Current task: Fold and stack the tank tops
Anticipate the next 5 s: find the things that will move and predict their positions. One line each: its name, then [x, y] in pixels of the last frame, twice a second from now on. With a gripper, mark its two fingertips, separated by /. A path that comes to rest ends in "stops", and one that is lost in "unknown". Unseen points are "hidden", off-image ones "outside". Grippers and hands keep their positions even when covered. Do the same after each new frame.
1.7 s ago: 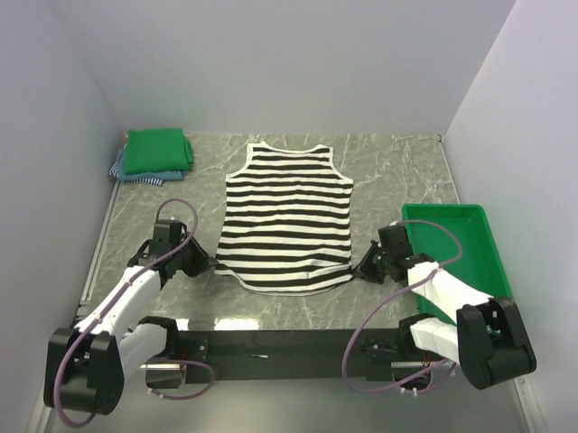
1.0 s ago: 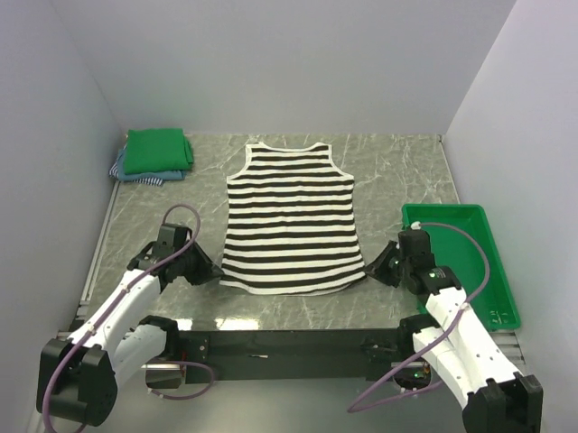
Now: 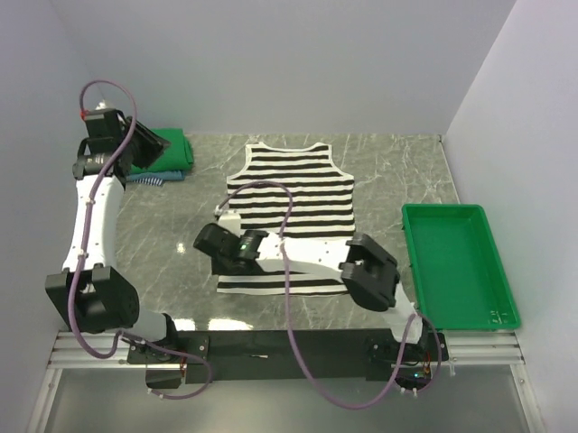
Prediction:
black and white striped tank top: [291, 222] [290, 223] [290, 223] [293, 226] [297, 229] [297, 229] [288, 232] [261, 241] [267, 244] stops
robot's left gripper: [164, 152]/[170, 144] [174, 159]/[179, 152] [179, 165]/[183, 158] [208, 198]/[213, 191] [219, 213]/[225, 207] [220, 206]/[226, 200] [215, 201]/[215, 201] [194, 186]/[194, 186] [239, 190]/[239, 190] [246, 193]/[247, 193] [234, 181]/[236, 180]
robot's right gripper: [217, 266]/[223, 266] [218, 278]/[224, 277] [215, 284]/[222, 283] [250, 299]/[250, 299] [257, 301]/[257, 301] [258, 301]/[258, 301] [247, 300]/[247, 300] [214, 296]/[214, 296] [251, 308]/[251, 308] [256, 309]/[256, 309] [263, 300]/[274, 300]

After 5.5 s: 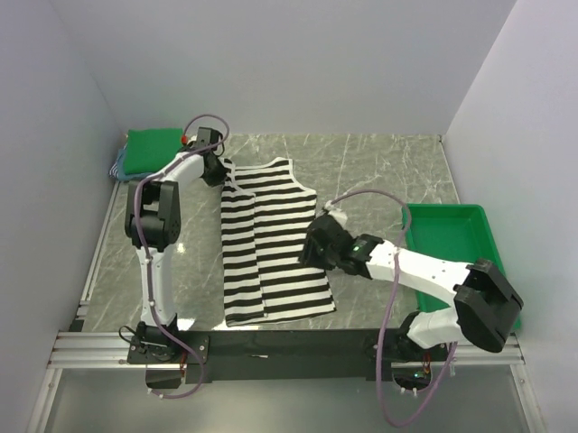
black and white striped tank top: [272, 244] [265, 229] stops
robot's left gripper: [222, 183]/[222, 183] [223, 160]/[227, 157] [223, 138]/[229, 133] [282, 240]/[288, 238] [306, 272]/[317, 272] [312, 293]/[323, 294] [316, 297]/[316, 297] [304, 303]/[304, 303] [304, 304]/[309, 305] [305, 303]/[317, 304] [311, 298]/[321, 299]
robot's right gripper: [300, 258]/[311, 260] [325, 229]/[335, 232] [315, 192]/[324, 196] [320, 187]/[322, 188] [320, 187]/[326, 190] [335, 185]/[342, 189] [333, 183]/[339, 187] [318, 189]/[326, 193] [314, 183]/[322, 187] [318, 187]/[318, 187] [318, 188]/[318, 188]

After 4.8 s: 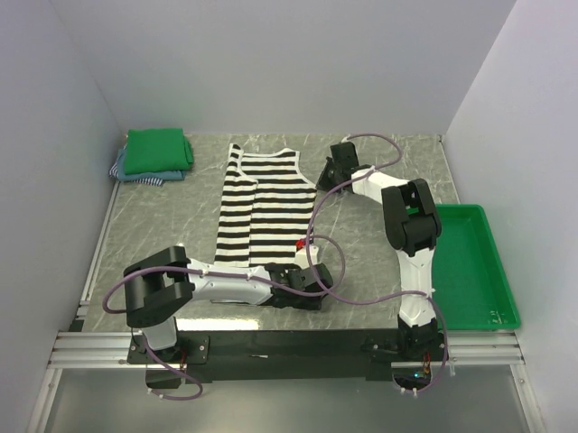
black and white striped tank top: [265, 229] [266, 229] [268, 233] [276, 234] [276, 234] [276, 234] [276, 234] [277, 234] [278, 236] [279, 237] [271, 236]
robot's left gripper: [307, 301]/[319, 302] [313, 298]/[320, 299] [316, 302]/[316, 302] [318, 304]/[319, 304] [313, 312]/[323, 314] [313, 311]/[319, 313] [309, 308]/[317, 311] [313, 310]/[313, 310] [318, 308]/[318, 308] [296, 305]/[296, 305] [265, 304]/[265, 304]
robot's right gripper: [317, 187]/[317, 187] [317, 189]/[317, 189] [322, 192]/[322, 192] [336, 192]/[336, 192] [336, 193]/[336, 193] [336, 196]/[336, 196] [336, 196]/[336, 196] [335, 196]/[335, 196] [341, 196]/[341, 196] [333, 187]/[333, 187] [298, 183]/[298, 183]

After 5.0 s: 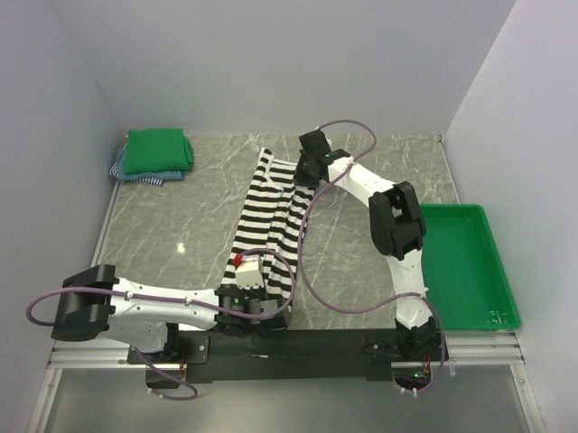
black and white striped tank top: [270, 236] [268, 236] [268, 236] [268, 236] [268, 236] [278, 231] [287, 225] stops
robot's left gripper: [263, 304]/[263, 304] [253, 305]/[253, 305] [245, 306]/[252, 304] [255, 279]/[255, 279] [275, 287]/[275, 287] [287, 296]/[287, 296] [316, 267]/[316, 267] [314, 265]/[315, 265] [298, 261]/[299, 261] [269, 287]/[269, 287] [268, 288]/[268, 288]
robot's right gripper: [296, 183]/[296, 183] [290, 183]/[290, 183] [284, 178]/[287, 180] [288, 179]/[294, 181] [291, 185]/[297, 187] [294, 187]/[299, 188] [309, 161]/[320, 166] [333, 136]/[345, 144] [323, 236]/[330, 238] [302, 274]/[302, 274] [298, 292]/[298, 292]

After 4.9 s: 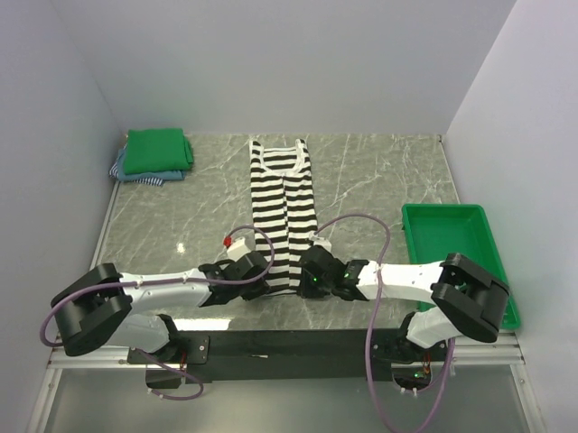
black and white striped tank top: [285, 221] [284, 224] [284, 224] [284, 224] [284, 224] [284, 226] [283, 239] [281, 233] [280, 217] [280, 212] [280, 212]
robot's left gripper: [268, 288]/[268, 288] [265, 291]/[268, 290] [244, 287]/[255, 280] [251, 292]/[261, 285] [256, 291]/[261, 287] [260, 293]/[260, 293] [255, 321]/[255, 321] [252, 277]/[252, 277] [252, 220]/[252, 220] [253, 205]/[259, 201] [250, 197]/[255, 194]
robot's right gripper: [298, 292]/[298, 292] [295, 285]/[300, 285] [317, 281]/[328, 283] [313, 286]/[323, 288] [313, 287]/[322, 290] [316, 294]/[316, 294] [319, 317]/[319, 317] [315, 277]/[315, 277] [304, 224]/[304, 224] [304, 205]/[311, 207] [302, 205]/[311, 207]

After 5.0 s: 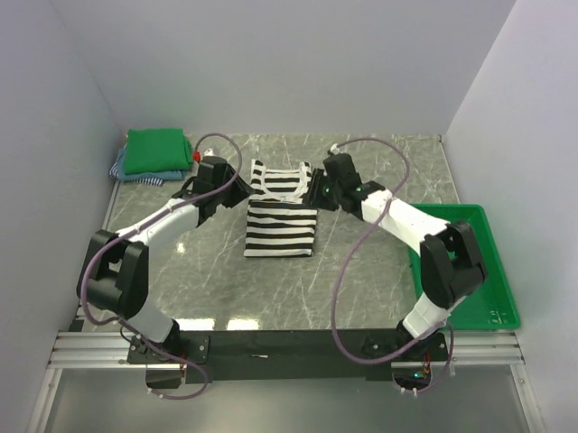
black and white striped tank top: [280, 212] [280, 213] [280, 214] [280, 214] [281, 214] [281, 216] [283, 258] [283, 250] [281, 235] [282, 219] [282, 218]
robot's left gripper: [249, 195]/[254, 191] [259, 243]/[261, 242] [256, 246]/[262, 242] [244, 251]/[253, 245] [247, 257]/[254, 252] [255, 257]/[255, 257] [258, 302]/[258, 302] [258, 275]/[258, 275] [250, 216]/[250, 216] [244, 193]/[257, 183] [232, 203]/[247, 192]
robot's right gripper: [303, 202]/[313, 204] [306, 252]/[314, 253] [308, 253]/[315, 254] [306, 255]/[314, 257] [304, 257]/[310, 259] [310, 260]/[310, 260] [306, 304]/[306, 304] [308, 274]/[308, 274] [311, 221]/[311, 221] [308, 194]/[316, 197] [300, 211]/[308, 212]

